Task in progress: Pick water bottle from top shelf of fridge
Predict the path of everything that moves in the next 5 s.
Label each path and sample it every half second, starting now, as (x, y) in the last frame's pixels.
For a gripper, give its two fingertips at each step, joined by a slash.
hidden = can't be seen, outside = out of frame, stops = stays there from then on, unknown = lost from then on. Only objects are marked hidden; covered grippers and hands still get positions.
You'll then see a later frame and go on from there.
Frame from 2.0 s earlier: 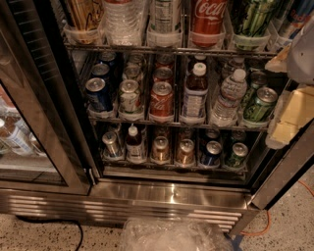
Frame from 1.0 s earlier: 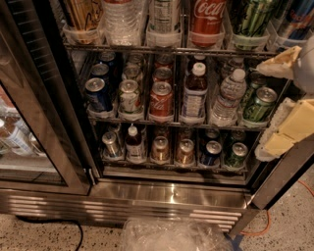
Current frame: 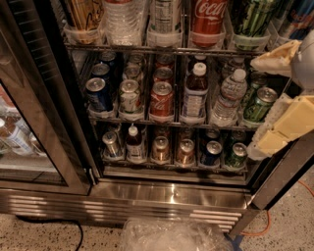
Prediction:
robot gripper with yellow fingers: (250, 154)/(251, 63) (203, 149)/(219, 56) (143, 133)/(173, 44) (124, 123)/(155, 39) (111, 121)/(149, 39) (63, 109)/(124, 38) (14, 96)/(99, 37) (2, 93)/(91, 30) (0, 91)/(94, 40) (2, 88)/(101, 51) (7, 82)/(108, 52)

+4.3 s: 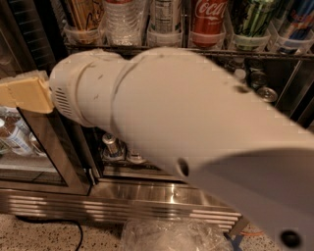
robot gripper with yellow fingers: (0, 89)/(98, 51) (5, 84)/(106, 51) (10, 79)/(113, 52) (29, 79)/(126, 60) (67, 84)/(147, 74) (66, 58)/(146, 55) (69, 36)/(153, 39) (71, 33)/(155, 38) (65, 21)/(149, 26) (59, 8)/(144, 13) (64, 1)/(148, 6)

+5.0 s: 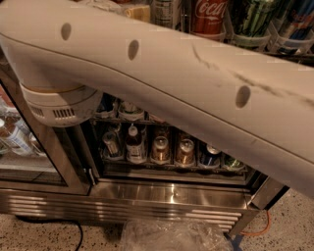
robot gripper with yellow fingers: (64, 1)/(148, 6) (70, 1)/(149, 4) (76, 0)/(149, 2) (84, 0)/(148, 0) (95, 0)/(141, 0) (102, 0)/(137, 0) (101, 0)/(136, 0) stops

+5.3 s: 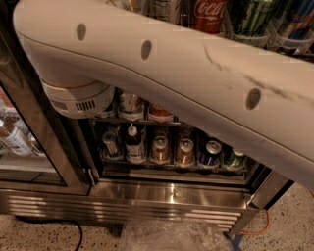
clear plastic water bottle: hidden hidden hidden hidden hidden hidden hidden (111, 4) (117, 23) (122, 40) (129, 62)
robot gripper with yellow fingers: (99, 0)/(134, 0) (99, 0)/(134, 0) (96, 0)/(132, 0) (92, 0)/(130, 0) (91, 1)/(129, 2) (92, 3)/(129, 4) (92, 5)/(130, 6) (91, 9)/(130, 10) (98, 31)/(135, 32) (104, 53)/(141, 53) (110, 72)/(145, 74)

